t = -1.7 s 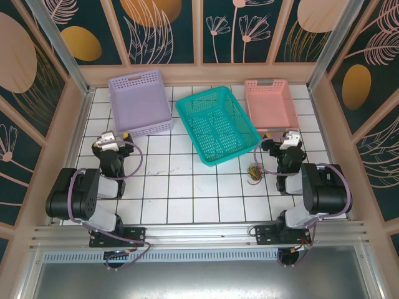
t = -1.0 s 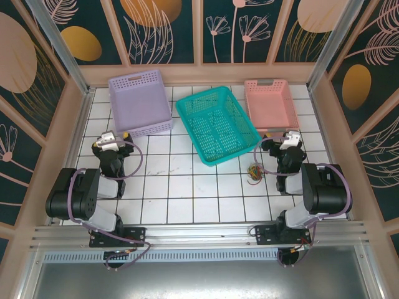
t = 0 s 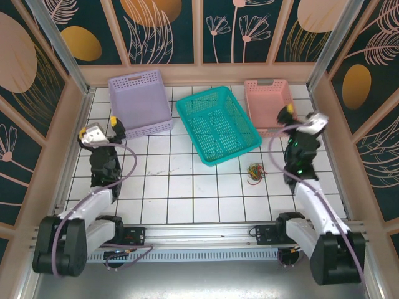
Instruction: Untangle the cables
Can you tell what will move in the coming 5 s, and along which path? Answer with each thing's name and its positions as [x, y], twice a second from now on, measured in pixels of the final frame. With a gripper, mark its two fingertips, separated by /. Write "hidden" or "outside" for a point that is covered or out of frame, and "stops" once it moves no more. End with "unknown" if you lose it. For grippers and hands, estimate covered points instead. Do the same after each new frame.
teal plastic basket: [218, 125] [218, 125] [217, 124] [215, 118] [213, 112] stops
bundle of multicolored cables: [256, 173] [256, 173] [255, 173] [254, 173] [253, 173] [234, 170] [211, 166] [209, 164] [208, 163] [206, 157] [204, 153]
robot's left gripper: [87, 127]/[110, 117] [153, 114]/[170, 105] [217, 172]/[225, 175] [225, 171]/[230, 172] [214, 151]/[222, 150] [205, 155]/[216, 151] [193, 177]/[203, 169] [198, 169]/[206, 158] [205, 160]/[205, 159] [199, 160]/[199, 159] [198, 148]/[198, 148]
robot's right gripper: [291, 106]/[313, 117] [245, 141]/[252, 144] [256, 160]/[266, 165] [254, 166]/[264, 172] [253, 168]/[258, 171] [238, 165]/[238, 165] [217, 160]/[217, 160] [213, 158]/[213, 158] [213, 156]/[213, 157] [217, 162]/[217, 162] [207, 149]/[216, 153]

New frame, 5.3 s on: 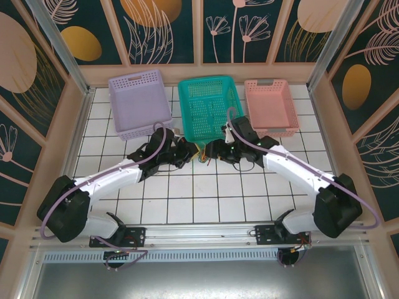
bundle of multicolored cables: [204, 154] [204, 153] [209, 154] [213, 154] [217, 153] [203, 159] [198, 160] [207, 165] [216, 170] [222, 173] [219, 170]
robot's left gripper: [199, 150]/[199, 150] [197, 150]/[198, 149] [204, 150]/[216, 144] [199, 153]/[213, 149] [210, 150]/[210, 150] [194, 156]/[195, 156] [187, 158]/[188, 157] [173, 172]/[179, 165] [206, 180]/[217, 174] [201, 177]/[210, 172] [188, 173]/[196, 167]
robot's right gripper: [206, 153]/[216, 156] [208, 152]/[208, 152] [212, 151]/[212, 151] [215, 151]/[215, 151] [222, 151]/[222, 151] [229, 160]/[229, 160] [233, 152]/[233, 152] [229, 161]/[230, 161] [239, 158]/[247, 164] [230, 168]/[238, 182] [220, 171]/[224, 180]

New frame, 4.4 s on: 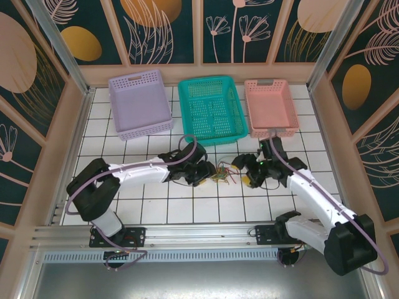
bundle of multicolored cables: [223, 174] [219, 171] [216, 168] [214, 165] [212, 164] [211, 163] [208, 163] [203, 167] [201, 166] stops
robot's left gripper: [205, 179]/[214, 173] [189, 173]/[197, 167] [187, 175]/[195, 169] [196, 174]/[204, 168] [204, 170]/[210, 163] [210, 159]/[210, 159] [202, 162]/[202, 162] [197, 165]/[198, 164] [196, 164]/[196, 164] [189, 155]/[190, 155] [177, 154]/[177, 153]
robot's right gripper: [233, 166]/[241, 178] [221, 170]/[225, 180] [219, 172]/[220, 173] [213, 170]/[214, 171] [211, 166]/[211, 167] [212, 161]/[212, 162] [218, 163]/[220, 168] [206, 155]/[215, 161] [199, 161]/[205, 165] [205, 161]/[205, 161] [213, 157]/[213, 157]

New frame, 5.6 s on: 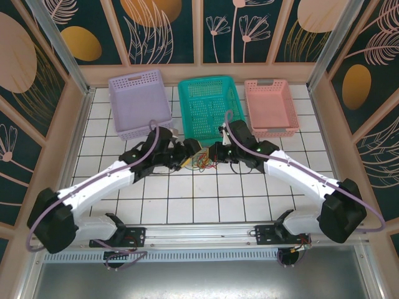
bundle of multicolored cables: [202, 161] [205, 166] [194, 171] [190, 170] [193, 170] [194, 170] [198, 171] stops
robot's left gripper: [190, 159]/[201, 149] [203, 161]/[203, 161] [184, 158]/[185, 157] [176, 165]/[176, 164] [182, 161]/[182, 160] [185, 160]/[186, 159] [190, 160]/[190, 160] [196, 160]/[196, 160] [197, 156]/[198, 156] [190, 154]/[191, 154] [183, 162]/[184, 162]
robot's right gripper: [209, 154]/[210, 154] [210, 154]/[211, 154] [213, 163]/[213, 163] [219, 164]/[219, 164] [222, 161]/[229, 167] [213, 165]/[222, 166] [207, 155]/[211, 157] [202, 164]/[211, 167] [202, 162]/[207, 166] [217, 164]/[217, 164] [220, 166]/[221, 166]

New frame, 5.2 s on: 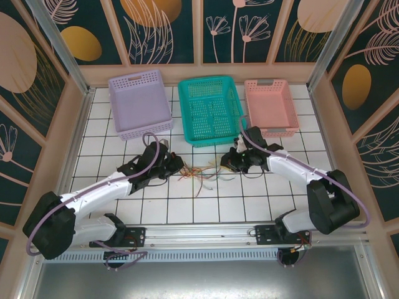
bundle of multicolored cables: [199, 173] [195, 178] [197, 179] [199, 180] [199, 181] [201, 181] [203, 179] [206, 177] [208, 175] [216, 175] [232, 176]
robot's left gripper: [181, 163]/[182, 162] [185, 166]/[186, 165] [188, 163]/[189, 163] [183, 170]/[191, 167] [178, 175]/[182, 173] [184, 175]/[184, 175] [191, 162]/[191, 162] [191, 162]/[191, 161] [187, 162]/[188, 162] [173, 153]/[173, 153] [179, 152]/[179, 152]
robot's right gripper: [221, 165]/[222, 166] [217, 162]/[224, 164] [207, 170]/[214, 174] [208, 171]/[208, 171] [211, 172]/[211, 172] [210, 172]/[212, 173] [194, 159]/[205, 159] [195, 165]/[206, 167] [195, 168]/[202, 170] [218, 169]/[225, 170] [224, 169]/[233, 170]

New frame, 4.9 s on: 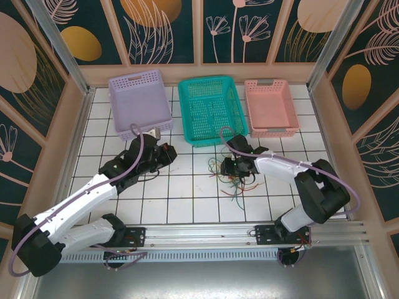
bundle of multicolored cables: [232, 176] [232, 176] [232, 176] [232, 176] [229, 177] [224, 178] [221, 177] [217, 179] [213, 183] stops
robot's left gripper: [175, 151]/[175, 151] [191, 159]/[194, 157] [197, 164]/[199, 163] [194, 164]/[196, 163] [193, 165]/[195, 164] [198, 165]/[203, 162] [204, 162]/[213, 159] [198, 158]/[207, 152] [192, 160]/[201, 147] [177, 168]/[187, 156] [182, 186]/[189, 178]
robot's right gripper: [224, 171]/[232, 172] [228, 164]/[237, 165] [221, 155]/[227, 153] [216, 159]/[223, 156] [218, 159]/[219, 159] [216, 147]/[216, 147] [219, 143]/[220, 143] [233, 153]/[233, 153] [231, 165]/[231, 165] [240, 162]/[244, 175] [231, 165]/[238, 175]

